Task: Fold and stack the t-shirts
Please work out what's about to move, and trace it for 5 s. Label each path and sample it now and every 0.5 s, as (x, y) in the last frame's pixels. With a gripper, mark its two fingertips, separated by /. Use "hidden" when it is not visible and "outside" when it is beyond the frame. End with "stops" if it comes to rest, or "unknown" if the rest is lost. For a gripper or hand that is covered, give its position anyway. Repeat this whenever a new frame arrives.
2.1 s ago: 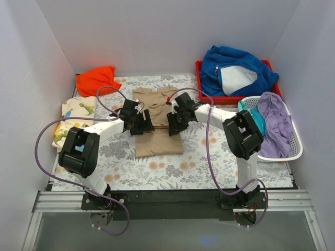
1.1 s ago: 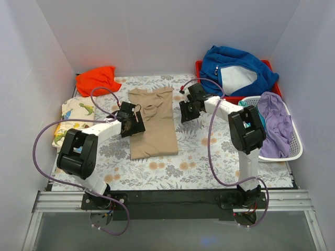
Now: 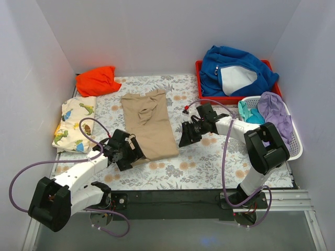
tan t-shirt: (149, 127) (149, 127) (149, 127) (148, 127) (150, 131) (157, 141) (156, 134) (155, 129) (155, 125) (154, 120) (153, 116)
robot's left gripper: (132, 166)/(145, 157) (126, 164)/(139, 153) (134, 160)/(142, 152) (138, 162)/(139, 161) (142, 166)/(143, 165) (147, 176)/(148, 176) (148, 158)/(150, 158) (137, 134)/(138, 133) (136, 113)/(137, 113) (123, 104)/(132, 99) (133, 104)/(141, 99)
robot's right gripper: (179, 146)/(183, 145) (178, 147)/(181, 147) (174, 152)/(178, 152) (173, 154)/(173, 154) (178, 154)/(178, 154) (185, 170)/(185, 170) (173, 145)/(173, 145) (169, 122)/(169, 122) (168, 105)/(168, 105) (173, 97)/(180, 95) (159, 101)/(165, 98)

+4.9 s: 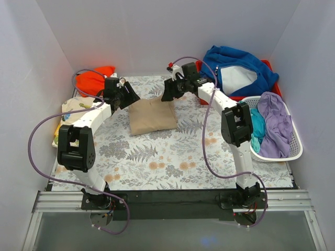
tan t-shirt: (153, 116) (153, 115) (155, 110) (155, 110) (155, 110) (154, 110) (156, 121) (161, 132) (164, 136) stops
robot's left gripper: (131, 103)/(139, 98) (139, 108)/(146, 103) (137, 104)/(144, 101) (132, 94)/(139, 91) (134, 106)/(141, 102) (135, 103)/(141, 99) (136, 111)/(142, 107) (140, 131)/(147, 127) (136, 124)/(144, 120) (137, 129)/(143, 125) (141, 122)/(142, 122)
robot's right gripper: (162, 100)/(168, 97) (159, 104)/(165, 102) (164, 100)/(171, 97) (172, 91)/(180, 88) (169, 102)/(177, 99) (164, 103)/(170, 101) (170, 114)/(170, 114) (179, 130)/(182, 129) (181, 119)/(187, 116) (171, 127)/(177, 124) (172, 133)/(177, 130)

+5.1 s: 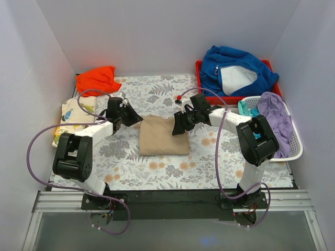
robot's left gripper: (142, 119)/(142, 118) (144, 117)/(147, 116) (141, 113)/(148, 109) (135, 136)/(143, 131) (142, 138)/(150, 134) (147, 148)/(154, 144) (131, 134)/(145, 126) (121, 117)/(136, 109) (120, 119)/(137, 112) (124, 143)/(139, 136) (130, 147)/(143, 140)
robot's right gripper: (172, 134)/(178, 131) (172, 136)/(178, 133) (177, 133)/(185, 130) (176, 136)/(183, 133) (179, 143)/(188, 141) (175, 143)/(183, 141) (187, 127)/(198, 123) (191, 122)/(204, 116) (190, 124)/(204, 118) (190, 126)/(203, 120) (191, 127)/(204, 121)

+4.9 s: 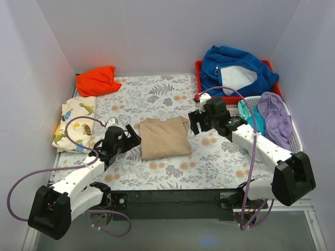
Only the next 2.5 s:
tan t-shirt: (165, 139) (165, 139) (174, 136) (152, 103) (101, 71) (100, 75)
robot's left gripper: (126, 145)/(141, 138) (136, 148)/(148, 142) (161, 136)/(162, 136) (140, 73)/(142, 73) (87, 77)/(91, 76) (81, 70)/(96, 65)

